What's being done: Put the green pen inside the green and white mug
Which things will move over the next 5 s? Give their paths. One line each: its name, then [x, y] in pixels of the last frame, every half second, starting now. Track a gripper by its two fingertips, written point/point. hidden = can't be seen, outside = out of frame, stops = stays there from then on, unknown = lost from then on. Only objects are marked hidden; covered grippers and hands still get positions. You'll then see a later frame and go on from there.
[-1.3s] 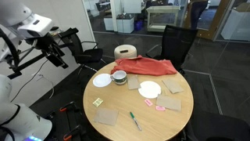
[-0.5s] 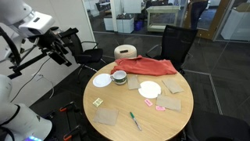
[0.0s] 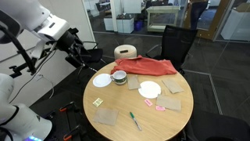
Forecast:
gripper: [88, 67]/[88, 54] [103, 81]/[107, 67] [112, 94]/[121, 80] [118, 104]/[129, 92] [122, 111]/[134, 100] [123, 111]/[135, 101] [130, 114]/[141, 105] [135, 120]/[146, 112] [136, 124]/[146, 117] [135, 126]/[146, 119] [137, 127]/[148, 120]

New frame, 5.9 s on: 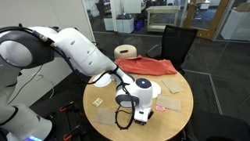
green pen: hidden [139, 111] [138, 99] [134, 87] [125, 78] [118, 74] [117, 72] [117, 70] [118, 68] [119, 67] [117, 66]
gripper: [143, 124]/[145, 123] [144, 117]/[146, 116] [146, 102]/[147, 101] [141, 88]/[141, 87] [133, 76]/[133, 75] [127, 71]/[126, 70] [127, 72]/[126, 71] [125, 69]/[125, 68] [124, 64]/[123, 64] [123, 61]/[122, 61] [118, 59]/[117, 59]

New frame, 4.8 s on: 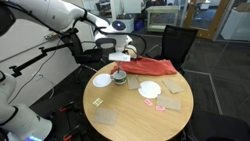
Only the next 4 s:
green pen: [119, 66] [115, 67] [115, 67] [115, 67] [116, 66] [117, 68] [118, 71] [119, 76] [119, 76]
gripper: [121, 60]/[120, 59] [115, 59]/[113, 59] [113, 60]/[111, 61] [113, 60]/[112, 61] [113, 60]/[112, 60] [113, 61]/[112, 62] [115, 64]/[114, 64] [118, 63]/[113, 65] [120, 62]/[112, 66]

